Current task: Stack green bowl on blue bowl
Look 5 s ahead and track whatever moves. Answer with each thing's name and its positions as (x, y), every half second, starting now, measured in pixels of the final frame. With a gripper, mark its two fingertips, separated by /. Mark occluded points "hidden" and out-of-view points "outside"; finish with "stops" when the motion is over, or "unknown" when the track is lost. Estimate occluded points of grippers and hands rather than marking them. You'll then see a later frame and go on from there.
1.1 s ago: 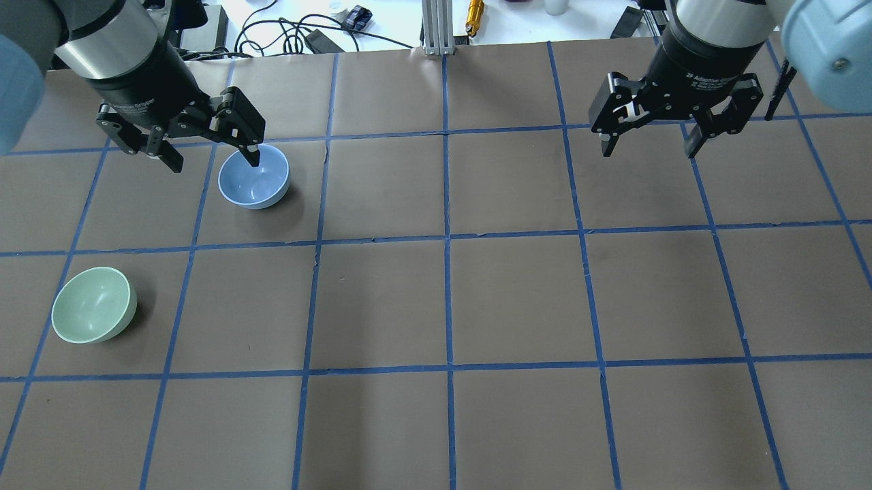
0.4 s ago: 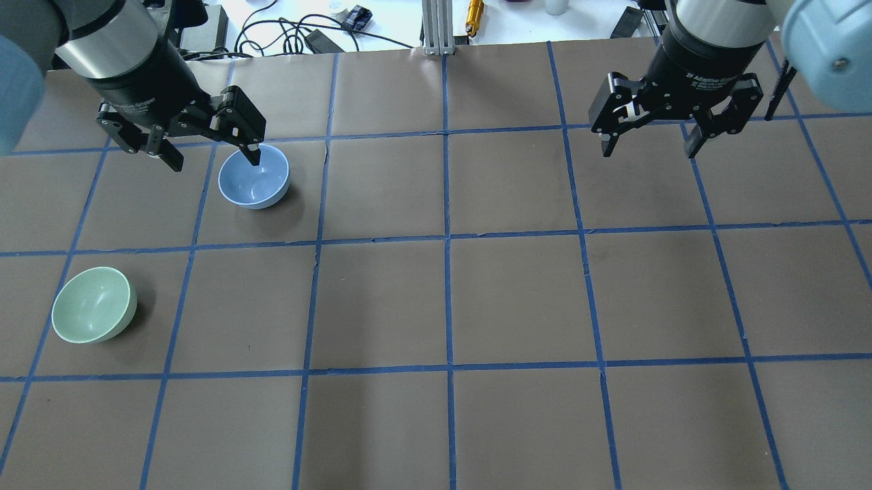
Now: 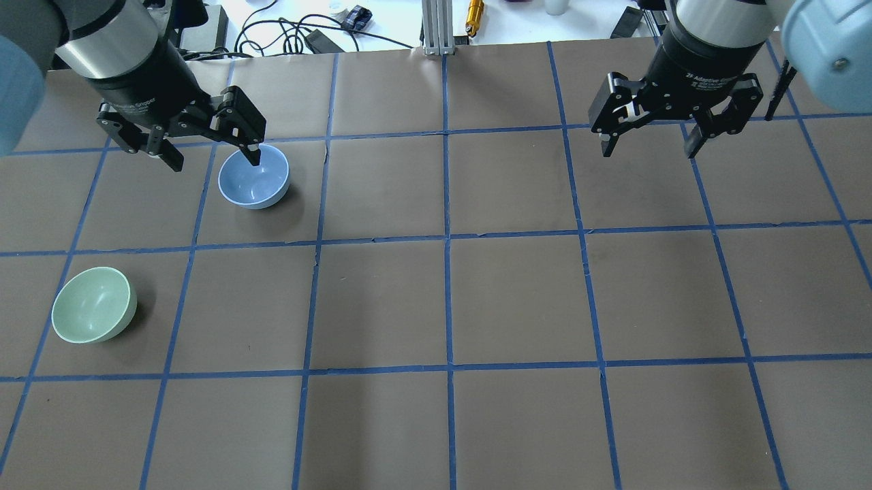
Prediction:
green bowl: (94, 305) (94, 305) (94, 305) (94, 305) (94, 305) (95, 305) (97, 305) (119, 259) (148, 193) (211, 156) (243, 159)
robot's left gripper: (185, 166)/(255, 161) (185, 167)/(255, 161) (114, 185)/(178, 182) (21, 236)/(75, 235) (15, 282)/(63, 286) (39, 297)/(80, 301) (60, 307)/(79, 309) (58, 292)/(60, 293) (104, 201)/(105, 201) (188, 162)/(190, 161) (211, 167)/(213, 166)

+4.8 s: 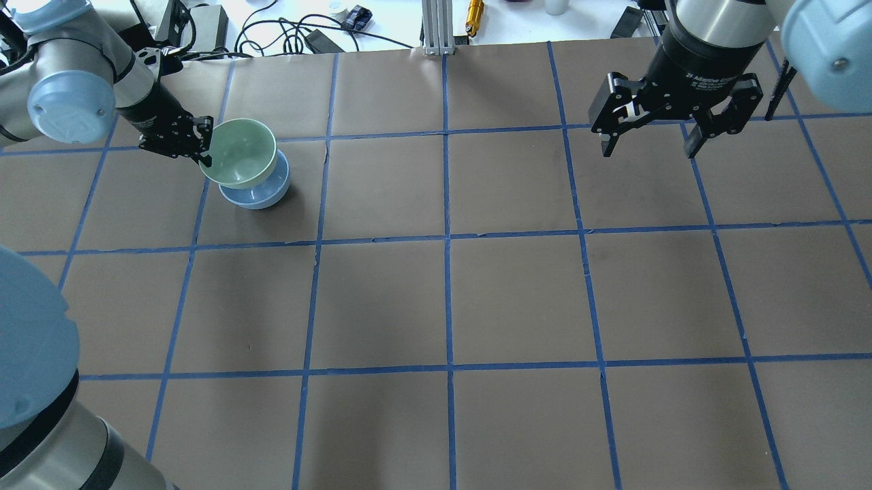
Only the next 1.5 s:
green bowl: (238, 154) (250, 167) stops
robot's left gripper: (206, 164)/(208, 163) (203, 167)/(222, 163) (187, 152)/(237, 143) (184, 142)/(248, 138)

